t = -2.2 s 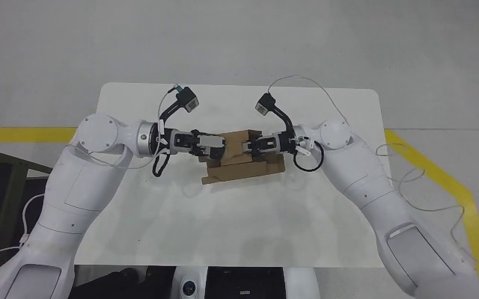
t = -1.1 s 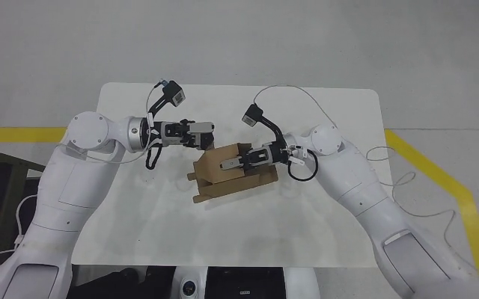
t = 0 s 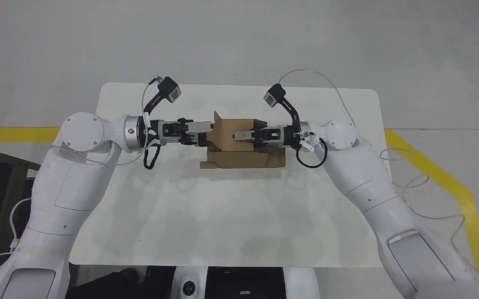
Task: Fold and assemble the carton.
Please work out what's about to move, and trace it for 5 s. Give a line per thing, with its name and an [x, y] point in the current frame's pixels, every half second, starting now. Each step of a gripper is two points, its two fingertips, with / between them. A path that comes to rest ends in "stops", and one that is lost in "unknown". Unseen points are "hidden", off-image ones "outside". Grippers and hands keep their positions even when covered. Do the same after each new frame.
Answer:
brown cardboard carton: [241, 144] [245, 127] [241, 121] [235, 120] [234, 122] [245, 129] [257, 134] [261, 135] [255, 136] [247, 139] [248, 139]
robot's left gripper: [211, 136]/[212, 126] [218, 143]/[219, 134] [223, 150]/[225, 143] [222, 147]/[224, 140] [221, 147]/[222, 140] [205, 136]/[206, 129] [199, 138]/[209, 130] [200, 140]/[216, 133] [207, 144]/[222, 140] stops
robot's right gripper: [232, 136]/[232, 136] [237, 118]/[237, 118] [232, 114]/[232, 114] [225, 122]/[225, 122] [223, 126]/[223, 126] [240, 123]/[240, 123] [256, 130]/[256, 130] [255, 135]/[255, 135] [248, 135]/[248, 135] [239, 141]/[239, 141] [237, 141]/[237, 141]

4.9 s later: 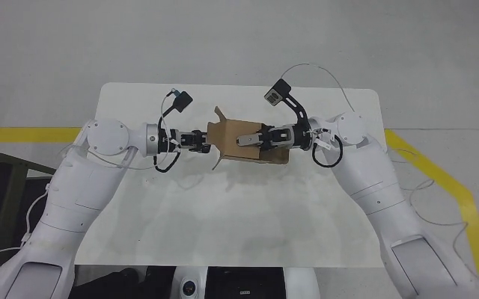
brown cardboard carton: [245, 141] [256, 128] [261, 119] [252, 129] [244, 135] [243, 136] [244, 137] [243, 148] [236, 156] [242, 146] [240, 148]
robot's left gripper: [211, 144]/[225, 140] [206, 141]/[221, 137] [212, 151]/[229, 151] [203, 139]/[219, 133] [207, 140]/[222, 136] [208, 141]/[223, 138] [207, 142]/[223, 138] [188, 129]/[203, 119] [197, 135]/[211, 127] [202, 140]/[216, 136] [204, 141]/[219, 137]
robot's right gripper: [236, 142]/[236, 142] [247, 126]/[247, 126] [251, 115]/[250, 115] [242, 128]/[242, 128] [234, 135]/[234, 135] [233, 135]/[233, 135] [235, 134]/[235, 134] [234, 153]/[234, 153] [227, 157]/[227, 157] [231, 146]/[231, 146] [229, 149]/[229, 150]

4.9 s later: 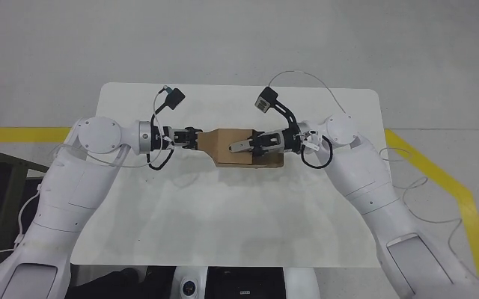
brown cardboard carton: [240, 148] [240, 149] [251, 141] [253, 140] [252, 140] [251, 141] [250, 141] stops
robot's left gripper: [204, 141]/[219, 137] [204, 141]/[219, 137] [194, 133]/[207, 126] [198, 133]/[214, 131] [196, 133]/[216, 130] [195, 137]/[214, 132] [200, 140]/[217, 135] [206, 143]/[222, 139] [214, 149]/[225, 144] [215, 147]/[220, 139] [222, 150]/[224, 141]
robot's right gripper: [229, 149]/[229, 149] [228, 150]/[228, 150] [241, 137]/[241, 137] [239, 142]/[239, 142] [238, 140]/[238, 140] [238, 140]/[238, 141] [236, 141]/[236, 141] [233, 143]/[233, 144] [232, 143]/[232, 143] [238, 141]/[238, 141] [237, 143]/[237, 144]

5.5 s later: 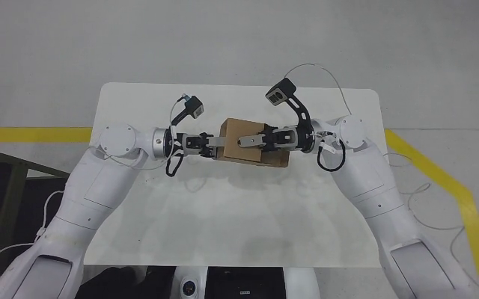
brown cardboard carton: [248, 143] [250, 142] [251, 141] [251, 149] [251, 157] [254, 160] [257, 166] [258, 168] [258, 168] [257, 168] [252, 166]
robot's left gripper: [227, 150]/[230, 141] [227, 150]/[230, 141] [217, 141]/[220, 132] [198, 122]/[211, 137] [190, 122]/[211, 156] [188, 124]/[208, 164] [208, 134]/[223, 180] [226, 141]/[241, 189] [223, 139]/[239, 185] [230, 145]/[243, 190] [228, 139]/[242, 182]
robot's right gripper: [237, 143]/[237, 143] [237, 143]/[237, 143] [240, 140]/[240, 140] [237, 157]/[237, 157] [233, 160]/[234, 160] [239, 146]/[247, 160] [257, 148]/[261, 162] [272, 157]/[272, 166] [273, 159]/[272, 167] [270, 170]/[273, 181] [267, 165]/[269, 176]

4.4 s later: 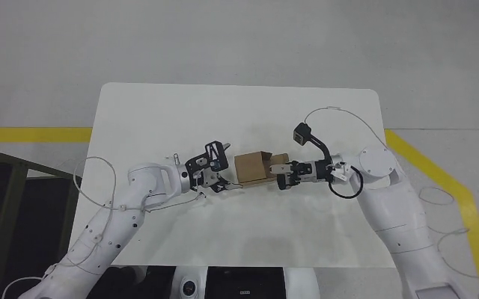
brown cardboard carton: [258, 168] [253, 166] [251, 165] [251, 165] stops
robot's right gripper: [271, 169]/[274, 180] [268, 166]/[270, 177] [261, 160]/[261, 173] [264, 164]/[265, 178] [259, 171]/[265, 181] [262, 188]/[262, 188] [257, 190]/[257, 190] [255, 179]/[255, 179] [273, 168]/[273, 168] [264, 165]/[264, 165] [250, 167]/[250, 168]

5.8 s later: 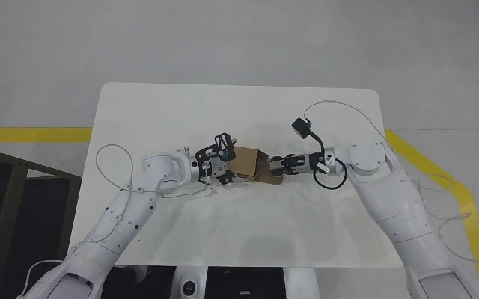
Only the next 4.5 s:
robot's right gripper: [268, 166]/[268, 166] [271, 156]/[271, 156] [265, 161]/[265, 161] [258, 168]/[258, 168] [263, 170]/[263, 170] [259, 170]/[259, 170] [253, 169]/[253, 169] [248, 167]/[248, 167] [247, 166]/[247, 166] [265, 162]/[265, 162]

